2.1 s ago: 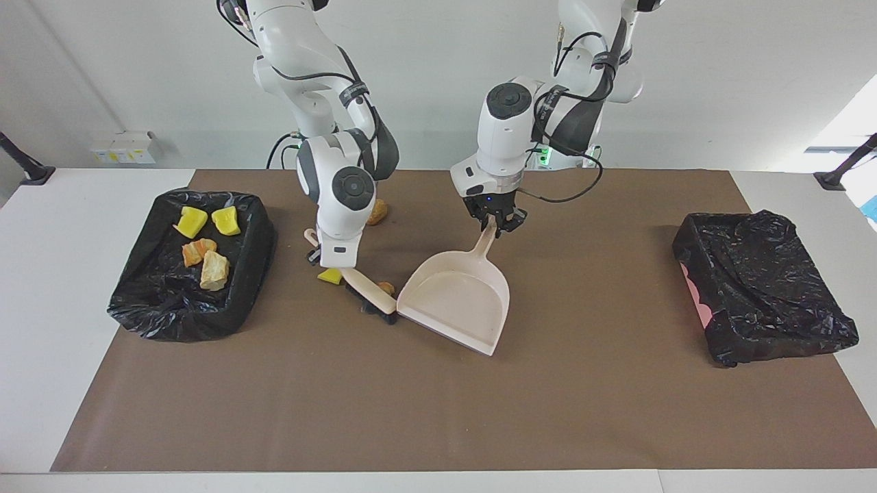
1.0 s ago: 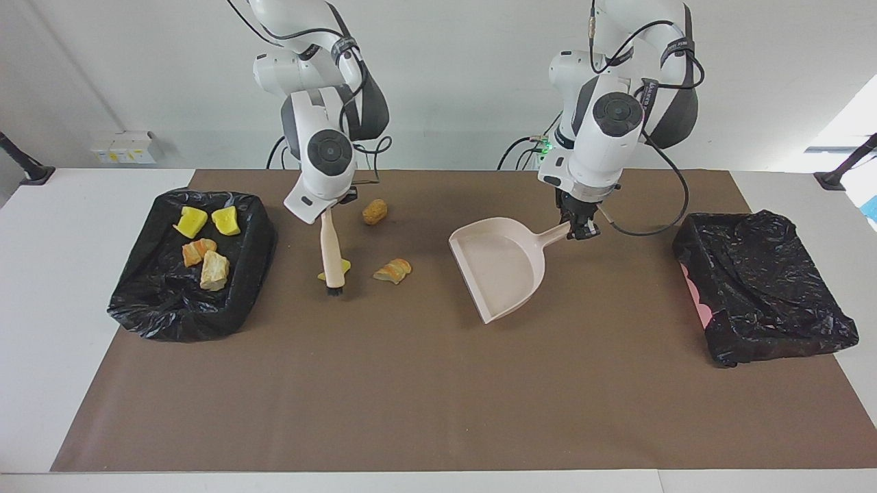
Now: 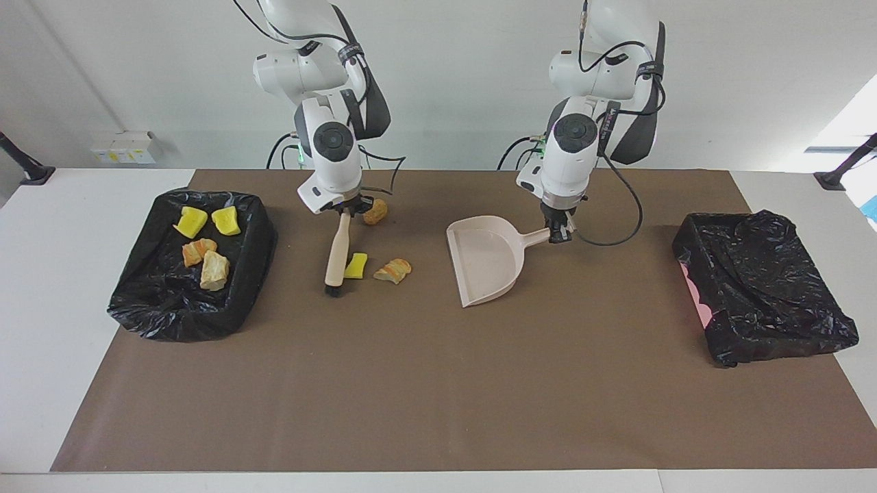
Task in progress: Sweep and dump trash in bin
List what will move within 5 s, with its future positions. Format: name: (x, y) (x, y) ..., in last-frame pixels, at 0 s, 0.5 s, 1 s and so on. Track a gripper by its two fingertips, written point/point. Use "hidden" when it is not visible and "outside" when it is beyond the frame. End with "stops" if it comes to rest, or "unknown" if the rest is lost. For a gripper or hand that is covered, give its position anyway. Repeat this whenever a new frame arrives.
pale pink dustpan: (488, 256) (487, 256) (485, 256) (484, 256) (484, 256) (484, 255) (477, 246) (470, 238) (470, 241) (470, 251) (473, 263)
beige hand brush: (338, 252) (385, 250) (428, 242) (434, 227) (389, 204) (365, 191) (373, 201) (401, 221) (434, 224) (444, 217) (413, 216)
yellow sponge piece: (355, 266) (399, 260) (445, 255) (469, 250) (463, 248) (463, 247) (457, 238) (450, 229) (458, 226) (462, 227) (443, 247)
small toy croissant: (393, 271) (420, 265) (464, 254) (491, 248) (491, 248) (491, 247) (483, 240) (476, 232) (480, 236) (484, 245) (482, 252)
brown oval nugget: (374, 212) (374, 212) (374, 212) (374, 212) (374, 212) (374, 212) (386, 217) (414, 231) (450, 240) (478, 249) (488, 277)
robot's left gripper: (550, 231)/(553, 241) (545, 231)/(550, 241) (544, 231)/(548, 241) (544, 231)/(548, 241) (544, 231)/(548, 241) (544, 232)/(548, 242) (538, 228)/(542, 238) (529, 220)/(532, 230) (529, 220)/(533, 230) (527, 220)/(533, 229) (521, 222)/(528, 230)
robot's right gripper: (341, 213)/(350, 215) (393, 219)/(402, 219) (447, 211)/(456, 210) (434, 186)/(444, 185) (400, 166)/(409, 169) (385, 151)/(392, 156) (394, 167)/(401, 171) (415, 192)/(423, 196) (437, 188)/(446, 187) (440, 180)/(449, 178) (403, 175)/(412, 174)

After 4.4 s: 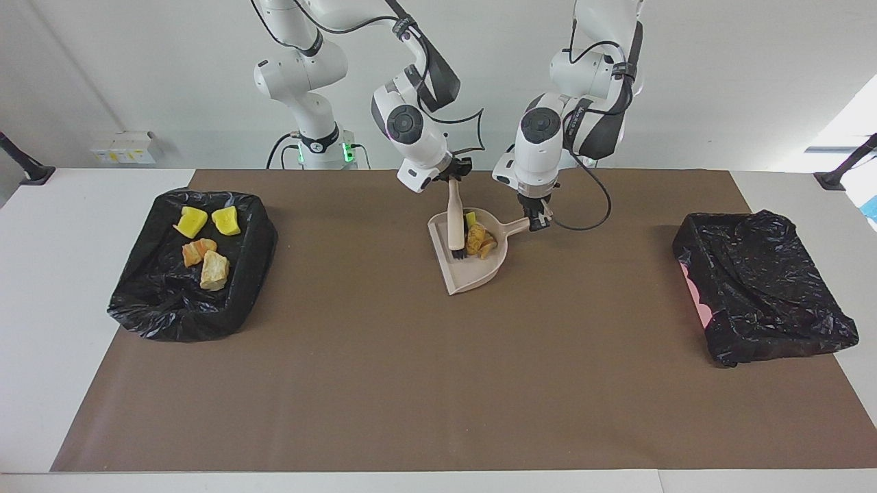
pale pink dustpan: (470, 248) (471, 257) (477, 276) (547, 287) (620, 283) (695, 252) (772, 239) (821, 248) (821, 237) (825, 238) (830, 238)
beige hand brush: (455, 218) (416, 216) (407, 214) (430, 203) (458, 198) (483, 205) stops
yellow sponge piece: (470, 222) (443, 239) (445, 266) (508, 291) (577, 298) (650, 272) (728, 253) (776, 258) (773, 242) (763, 248) (750, 261)
small toy croissant: (485, 244) (481, 248) (486, 264) (543, 275) (603, 271) (666, 241) (741, 226) (797, 235) (809, 225) (784, 236) (782, 240)
brown oval nugget: (476, 240) (484, 272) (498, 288) (567, 296) (637, 288) (707, 255) (784, 242) (837, 252) (829, 248) (804, 256) (790, 295)
robot's left gripper: (529, 220)/(533, 230) (522, 220)/(529, 229) (518, 226)/(528, 233) (539, 238)/(552, 242) (598, 212)/(613, 213) (647, 173)/(662, 173) (738, 160)/(754, 162) (798, 175)/(815, 176) (836, 162)/(855, 164) (850, 159)/(869, 162) (870, 157)/outside
robot's right gripper: (450, 181)/(459, 179) (408, 176)/(418, 175) (397, 174)/(407, 173) (415, 165)/(424, 165) (447, 161)/(456, 160) (474, 173)/(482, 173) (475, 178)/(487, 177) (461, 174)/(494, 174) (418, 183)/(456, 179) (350, 204)/(390, 202) (261, 214)/(306, 212)

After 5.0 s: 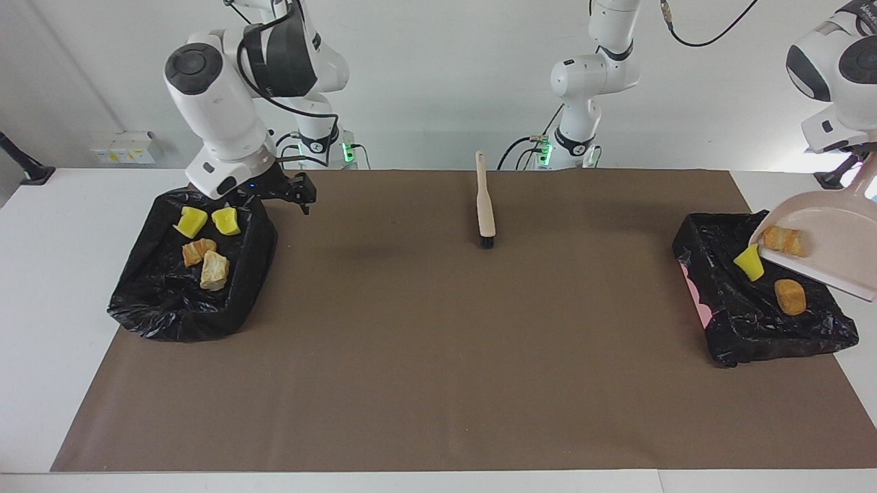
pale pink dustpan: (830, 238) (841, 233) (819, 235) (768, 249) (679, 260) (593, 275) (534, 293) (482, 312) (468, 319) stops
small toy croissant: (782, 240) (761, 264) (761, 264) hidden (761, 264) stops
brown oval nugget: (789, 296) (818, 324) stops
robot's left gripper: (870, 157)/outside outside outside (786, 165)/(806, 168) (679, 180)/(697, 181) (582, 199)/(598, 200) (496, 236)/(509, 237) (468, 251)/(481, 252) (468, 253)/(481, 255) stops
robot's right gripper: (260, 214)/(305, 212) (223, 211)/(270, 208) (206, 192)/(255, 190) (206, 183)/(254, 181) stops

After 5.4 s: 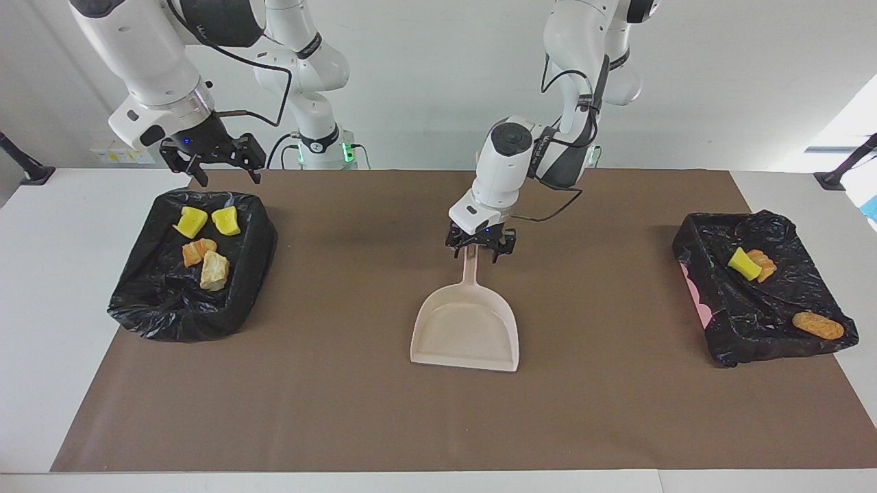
robot's left gripper: (458, 256)/(491, 261) (510, 257)/(548, 257) (575, 240)/(612, 235) (604, 238)/(640, 230) (645, 230)/(683, 223) (672, 194)/(715, 188) (678, 155)/(726, 153) (683, 152)/(731, 150) (679, 155)/(728, 156) stops

